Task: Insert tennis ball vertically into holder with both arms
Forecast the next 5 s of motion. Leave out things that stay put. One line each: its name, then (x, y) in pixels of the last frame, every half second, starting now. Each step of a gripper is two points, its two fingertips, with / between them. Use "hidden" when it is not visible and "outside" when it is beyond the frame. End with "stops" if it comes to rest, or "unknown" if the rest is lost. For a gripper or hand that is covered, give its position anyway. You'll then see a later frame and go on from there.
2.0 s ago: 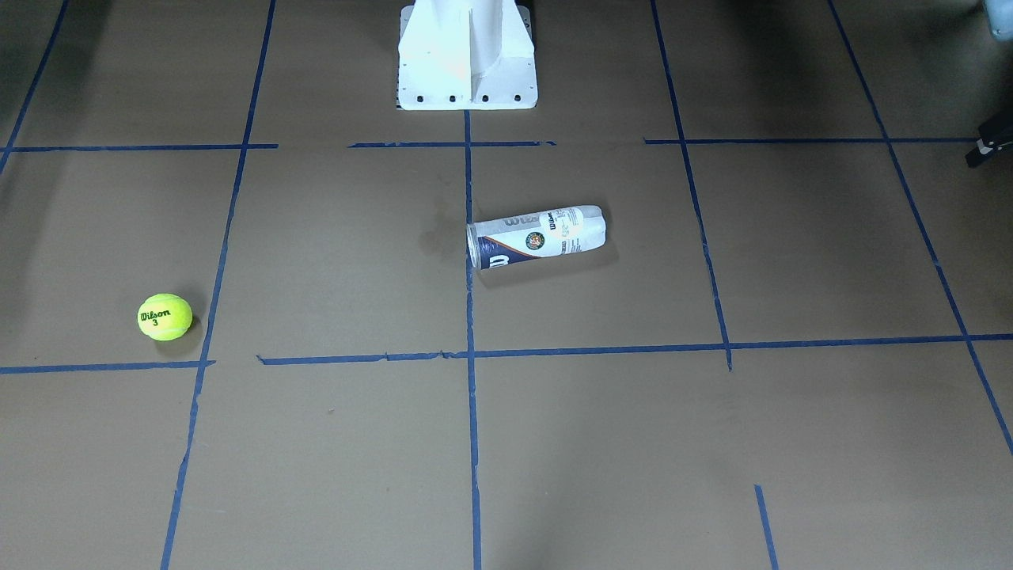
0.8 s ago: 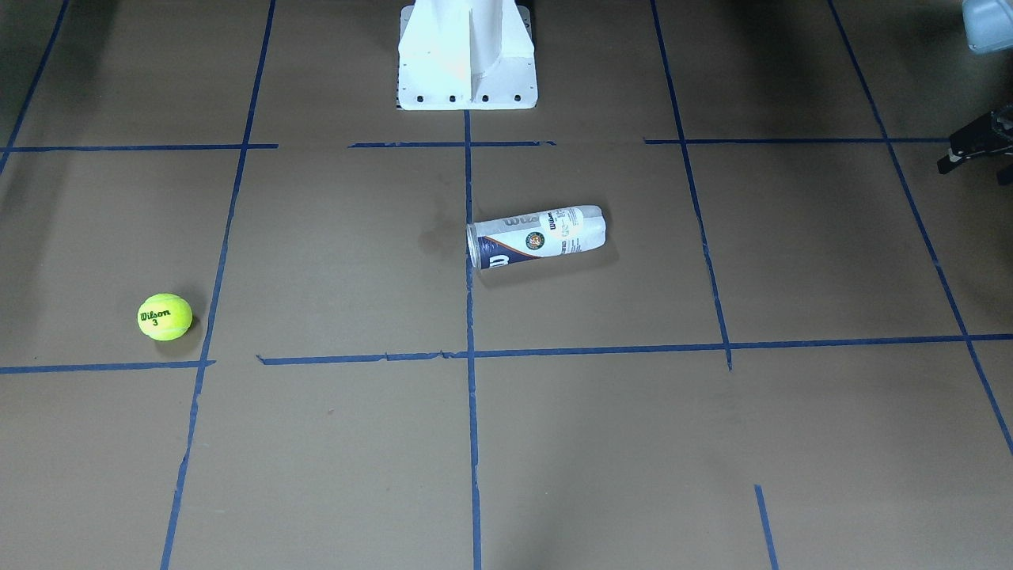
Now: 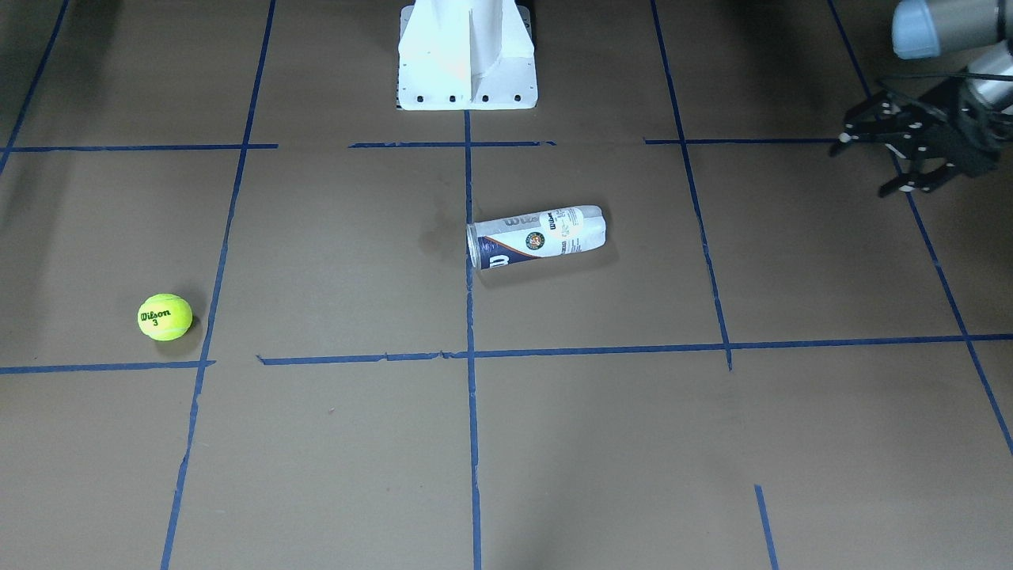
robot's left gripper: (875, 190)/(830, 153) (772, 184)/(731, 138) (644, 193)/(608, 145) (543, 196)/(515, 151) (492, 250)/(472, 208) (479, 275)/(464, 233) (477, 275)/(470, 235) (476, 268)/(469, 228) (478, 255)/(468, 216) (486, 253)/(474, 214) (488, 257)/(478, 219)

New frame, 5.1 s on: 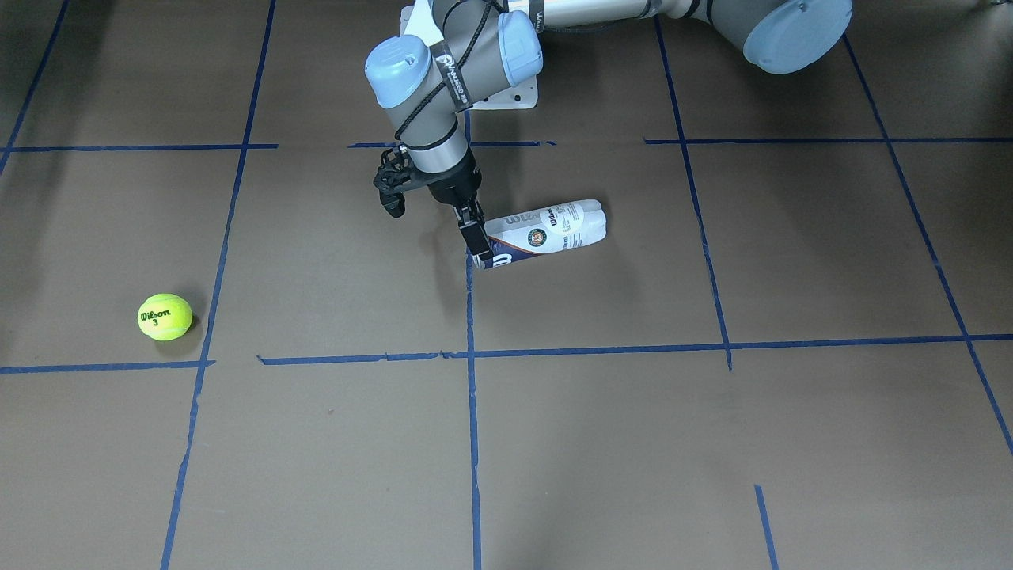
white tennis ball can: (538, 233) (538, 233) (538, 233) (529, 228) (498, 213) (467, 199) (461, 195) (456, 192) (452, 189) (455, 196) (459, 203)
robot's left gripper: (488, 259)/(478, 220) (487, 271)/(478, 234) (492, 274)/(483, 237) (495, 272)/(487, 243) (478, 260)/(471, 235) (426, 220)/(416, 197) (417, 206)/(395, 178) (446, 187)/(425, 156) (450, 193)/(432, 160) (453, 199)/(434, 165) (459, 210)/(440, 176)
robot's right gripper: outside outside outside outside outside outside outside outside outside (90, 248)/(25, 254) (149, 275)/(84, 279)

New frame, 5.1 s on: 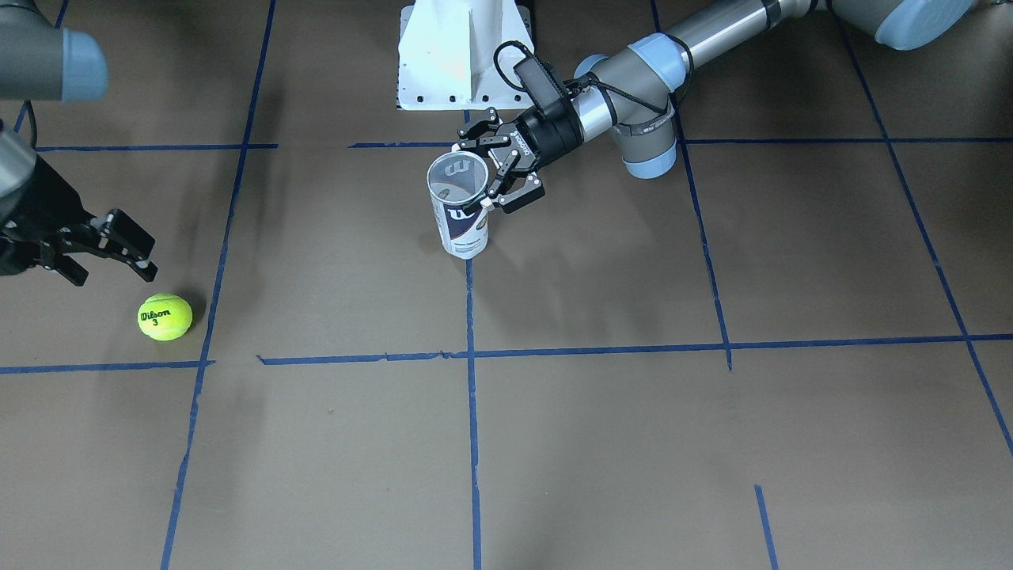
yellow tennis ball: (165, 317) (165, 317) (166, 317) (174, 306) (200, 271) (280, 222) (392, 164) (447, 153) (456, 168) (459, 179) (455, 182)
robot's right gripper: (152, 279)/(87, 283) (177, 312)/(113, 313) (202, 319)/(141, 319) (201, 325)/(156, 325) (212, 306)/(166, 305) (337, 189)/(290, 185) (450, 143)/(404, 141) (481, 163)/(435, 158) (487, 184)/(442, 178) (495, 182)/(435, 173) (420, 200)/(355, 187)

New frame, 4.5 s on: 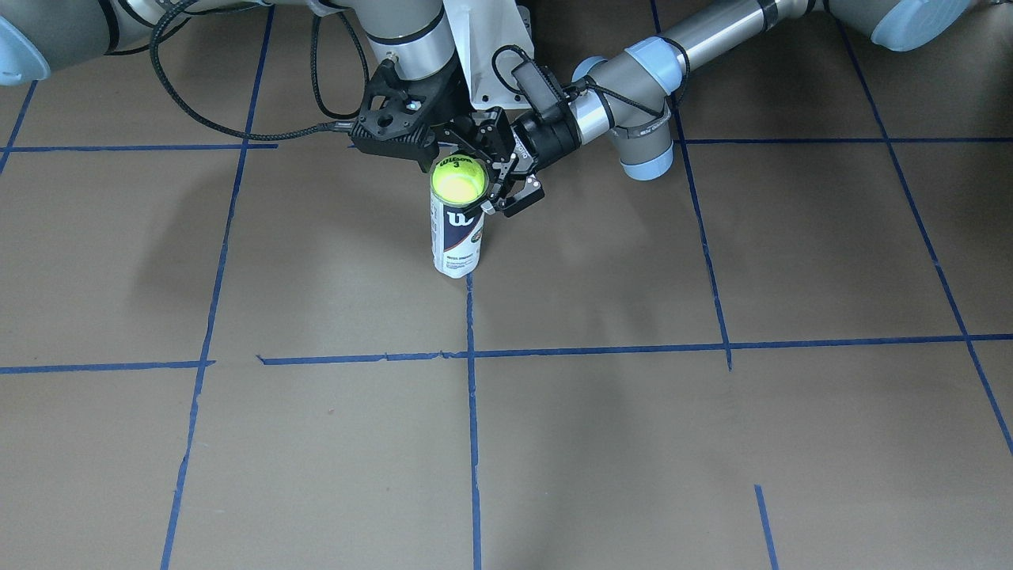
robot's right gripper: (495, 180)/(434, 172) (401, 207)/(337, 194) (212, 276)/(140, 265) (115, 306)/(38, 298) (10, 341)/outside outside outside outside outside outside outside

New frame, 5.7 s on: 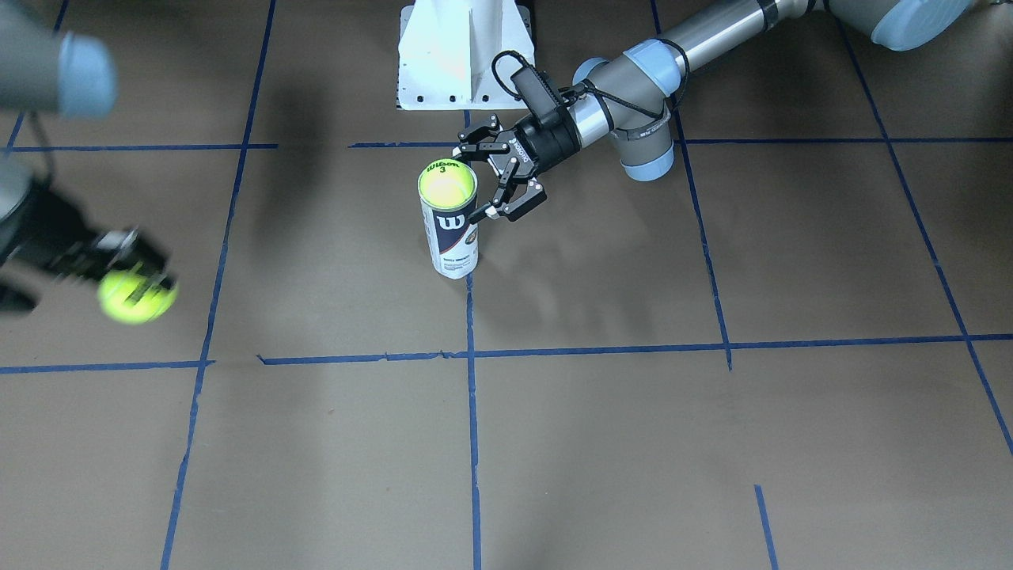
yellow tennis ball: (448, 187) (452, 225) (454, 252) stops
yellow tennis ball: (136, 291) (285, 208) (397, 157) (432, 177) (443, 202) (449, 220) stops
robot's left gripper: (466, 220)/(441, 177) (464, 220)/(440, 180) (464, 220)/(441, 181) (464, 220)/(441, 181) (464, 220)/(441, 180) (466, 221)/(442, 179) (508, 240)/(474, 192) (562, 232)/(529, 186) (627, 258)/(586, 213) (781, 345)/(713, 305) (944, 385)/(861, 358)
robot's right gripper: (164, 295)/(117, 296) (369, 161)/(325, 160) (433, 158)/(388, 157) (461, 179)/(416, 175) (478, 183)/(417, 175) (481, 177)/(416, 169) (390, 213)/(323, 204) (235, 253)/(163, 246) (74, 310)/outside outside outside

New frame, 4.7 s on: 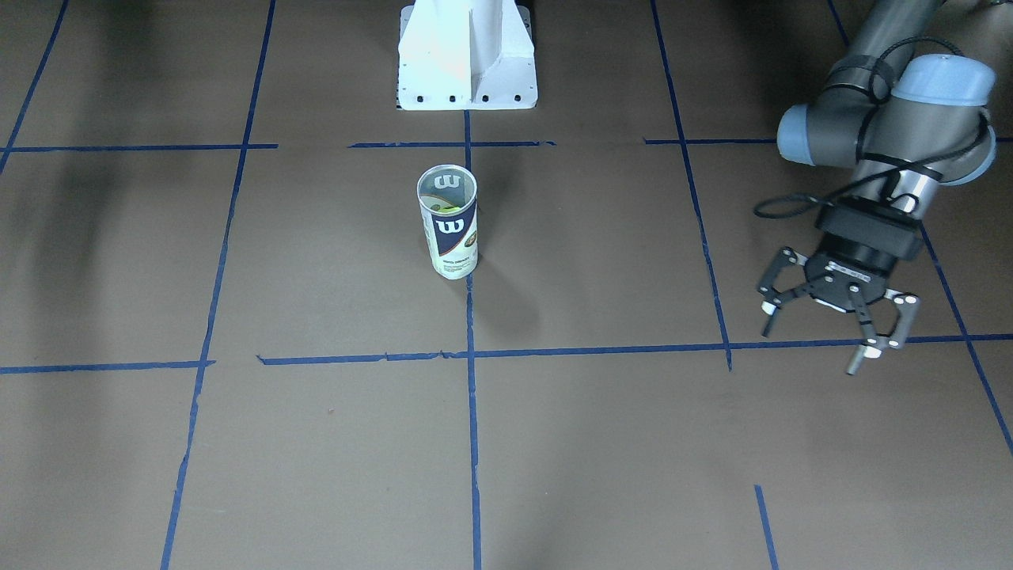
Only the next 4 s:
robot's left gripper: (849, 372)/(772, 338) (997, 369)/(914, 346) outside/(993, 293) outside outside outside outside stops

